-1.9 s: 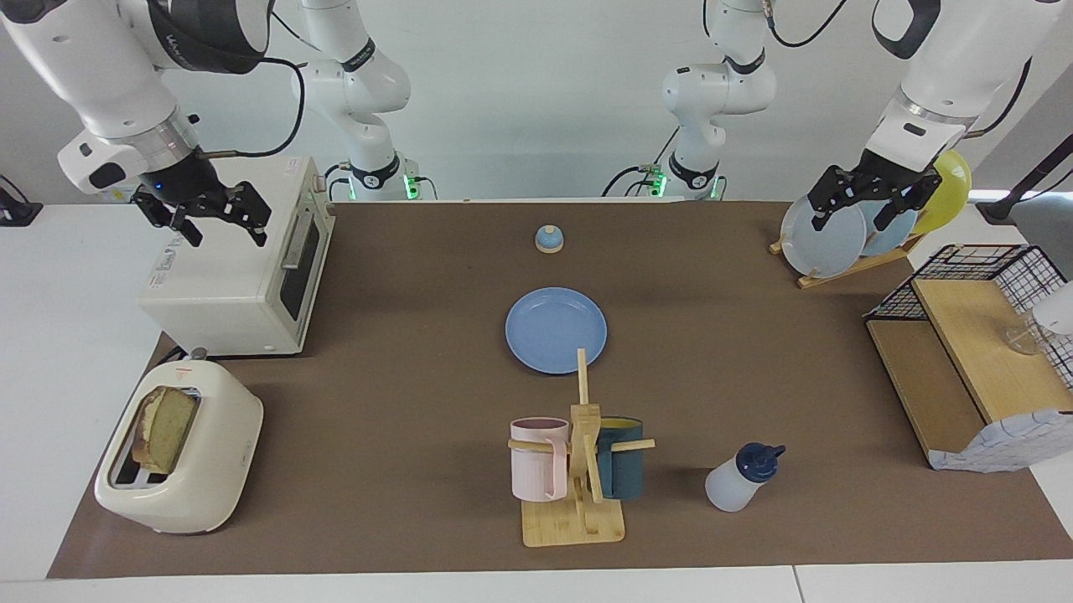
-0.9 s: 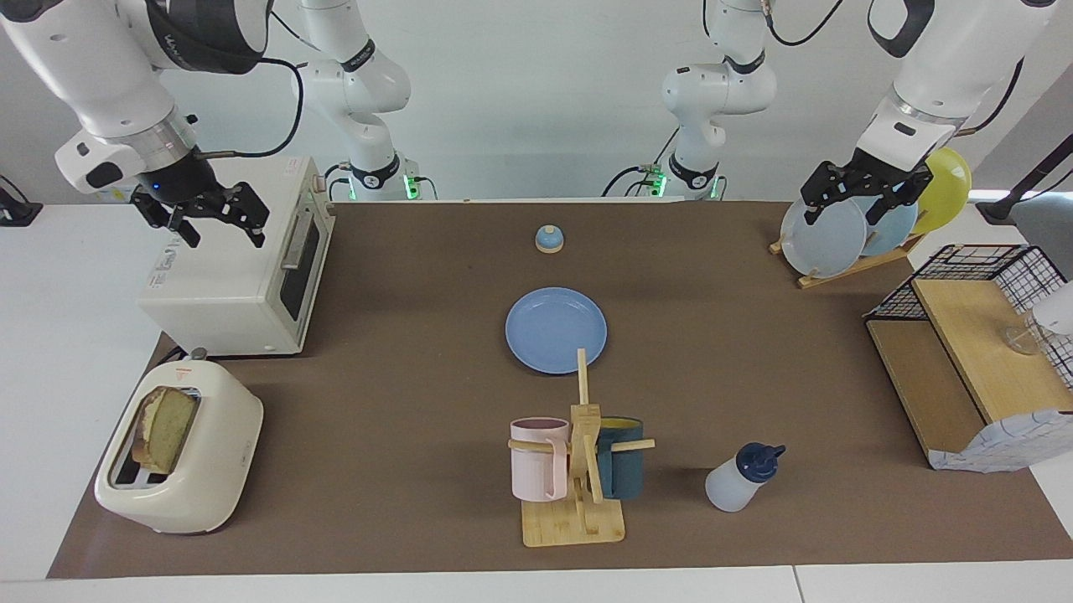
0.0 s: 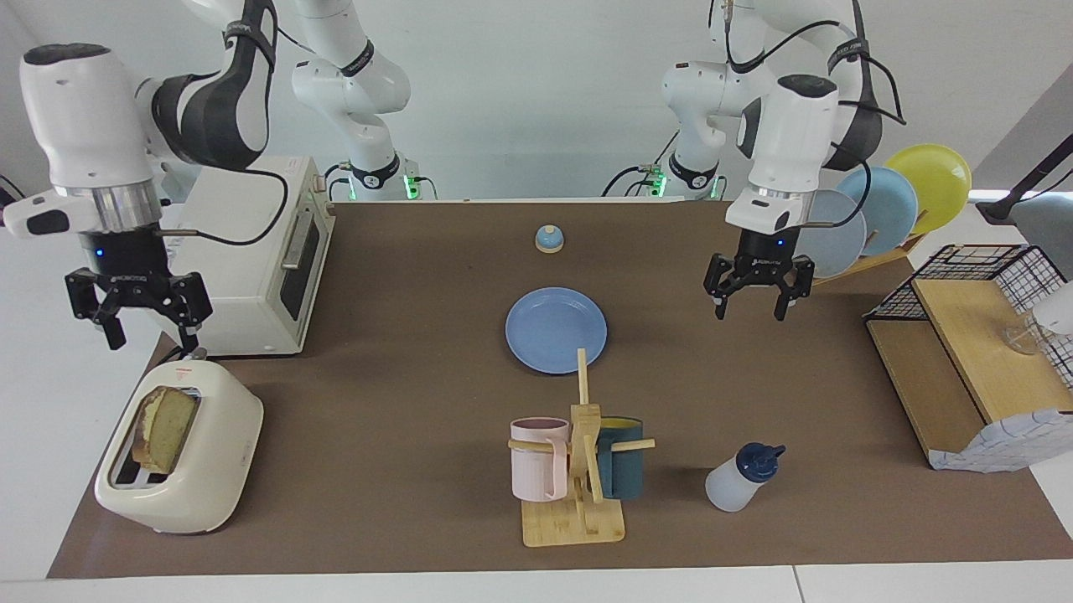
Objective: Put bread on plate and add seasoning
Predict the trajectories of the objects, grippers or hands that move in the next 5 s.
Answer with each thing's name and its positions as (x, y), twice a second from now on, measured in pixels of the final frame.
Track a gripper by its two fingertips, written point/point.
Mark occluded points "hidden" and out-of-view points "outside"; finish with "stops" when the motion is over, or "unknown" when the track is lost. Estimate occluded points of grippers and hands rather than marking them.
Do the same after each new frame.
slice of bread: (164, 430) (164, 430) (164, 430) (189, 391) (247, 360) (439, 314) (525, 298) (564, 311) stops
robot's left gripper: (726, 314)/(780, 315) (686, 394)/(736, 396) (704, 452)/(756, 450) (709, 470)/(762, 466) (710, 474)/(761, 469) (720, 482)/(771, 475) (724, 486)/(776, 479) (721, 488)/(773, 481) (729, 493)/(759, 489) (741, 496)/(769, 492) (743, 496)/(769, 495)
robot's right gripper: (119, 336)/(187, 340) (122, 398)/(189, 397) (154, 410)/(167, 409) (140, 368)/(146, 367) (271, 320)/(277, 319) (422, 296)/(426, 295) (517, 279)/(521, 279) (558, 293)/(562, 293) (563, 298)/(566, 297) (552, 300)/(556, 299) (526, 306)/(554, 301)

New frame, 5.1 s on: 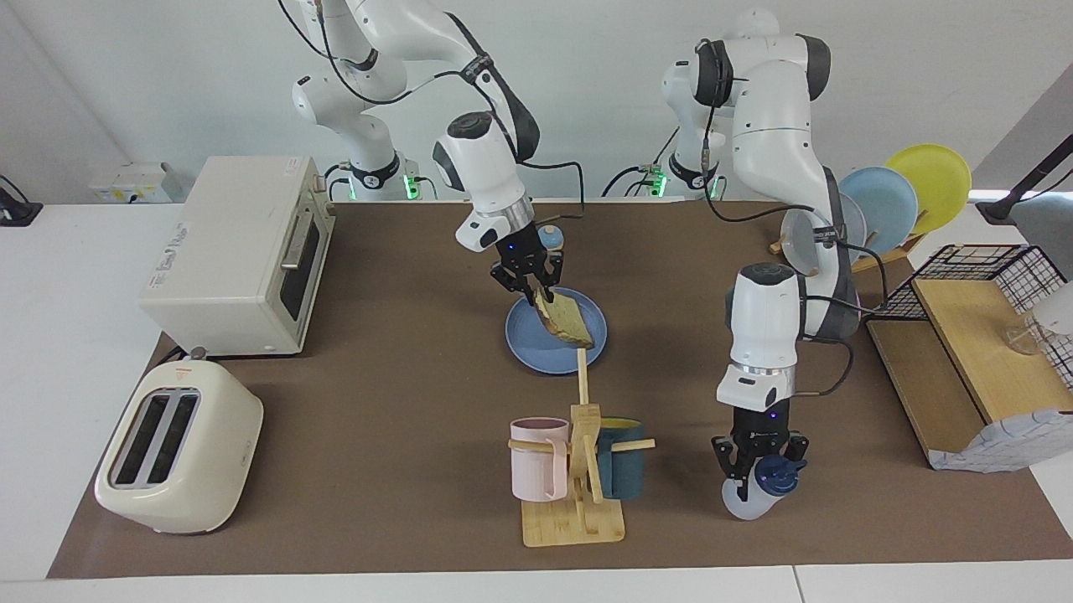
seasoning bottle with blue cap: (758, 486) (751, 428) (730, 321) (696, 254) (680, 220) (677, 215) stops
robot's left gripper: (744, 495)/(769, 494) (759, 434)/(788, 443) (728, 304)/(746, 321) (691, 234)/(700, 253) (675, 215)/(683, 232) stops
robot's right gripper: (521, 307)/(553, 302) (488, 315)/(534, 309) (420, 304)/(474, 298) (358, 270)/(414, 267) (432, 228)/(485, 212) (545, 189)/(596, 167) (615, 183)/(647, 168) (618, 190)/(645, 178) (623, 188)/(647, 177) stops

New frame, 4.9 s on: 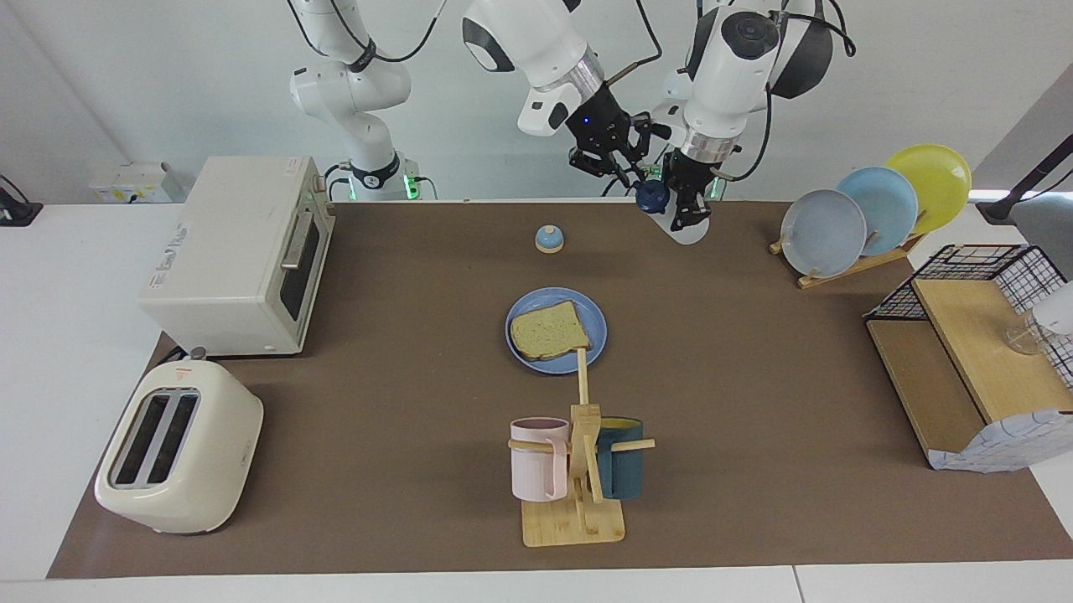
seasoning bottle with blue cap: (674, 213) (674, 213) (674, 213) (674, 213) (674, 213) (674, 213) (673, 213) (677, 217) (683, 227) (657, 247) (637, 271)
robot's left gripper: (668, 211)/(677, 228) (668, 211)/(677, 228) (668, 211)/(677, 228) (669, 211)/(677, 228) (669, 211)/(677, 229) (669, 211)/(678, 229) (667, 211)/(676, 228) (675, 217)/(685, 234) (680, 234)/(689, 248) (653, 256)/(658, 270) (639, 283)/(641, 295)
robot's right gripper: (630, 185)/(643, 179) (634, 183)/(639, 181) (635, 185)/(636, 184) (625, 190)/(650, 179) (633, 191)/(643, 186) (633, 191)/(639, 189) (616, 203)/(627, 199) (403, 270)/(457, 259) (264, 255)/(326, 253) (247, 249)/(308, 248) (234, 248)/(294, 247)

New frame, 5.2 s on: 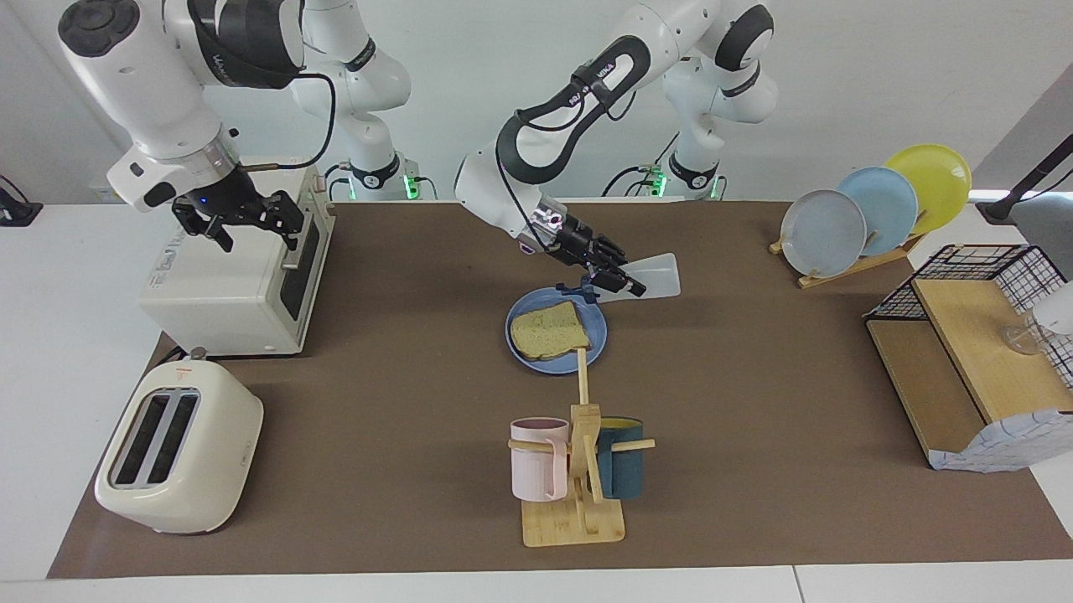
seasoning bottle with blue cap: (632, 280) (629, 295) (629, 296) (622, 310) (631, 322) (603, 309) (620, 319) (625, 322) (614, 312) (690, 332) (732, 374)
robot's left gripper: (644, 280)/(645, 292) (642, 294)/(639, 306) (634, 305)/(628, 316) (618, 310)/(610, 321) (649, 324)/(642, 336) (606, 305)/(597, 315) (632, 319)/(624, 330) (630, 324)/(622, 335) (643, 300)/(644, 308) (694, 333)/(716, 342) (724, 390)/(754, 396)

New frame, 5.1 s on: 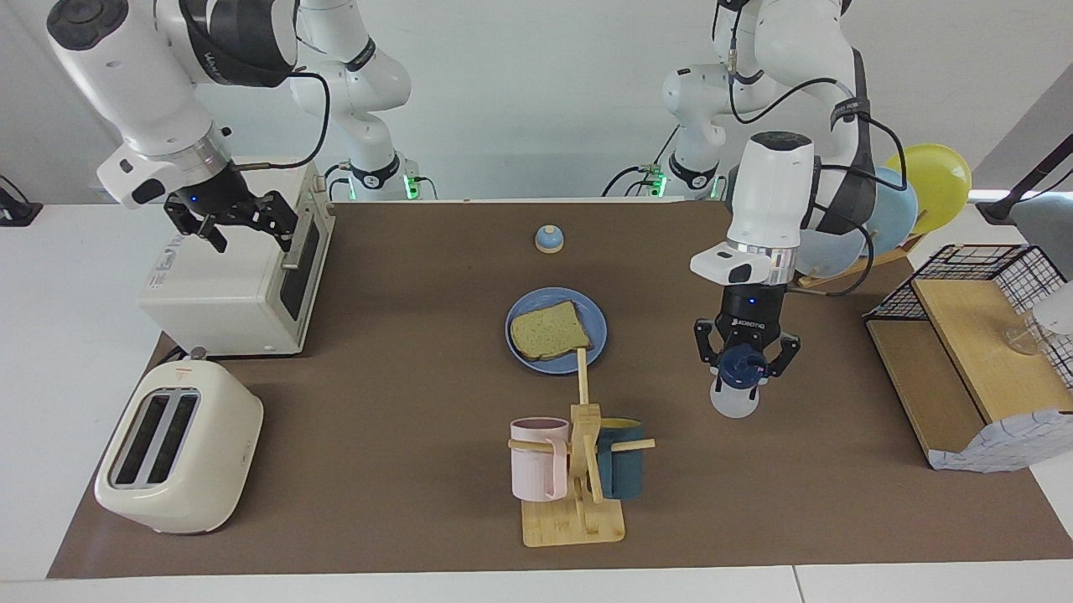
seasoning bottle with blue cap: (738, 382) (736, 414) (734, 454) (736, 461) (738, 464) (741, 467) (758, 471) (741, 456) (703, 444) (660, 448) (652, 456)
robot's left gripper: (722, 398)/(752, 403) (724, 443)/(752, 448) (722, 465)/(749, 472) (723, 470)/(747, 477) (716, 466)/(757, 477) (717, 462)/(770, 475) (743, 444)/(799, 455) (684, 380)/(737, 394) (691, 390)/(736, 399) (700, 402)/(745, 411) (667, 401)/(714, 403)

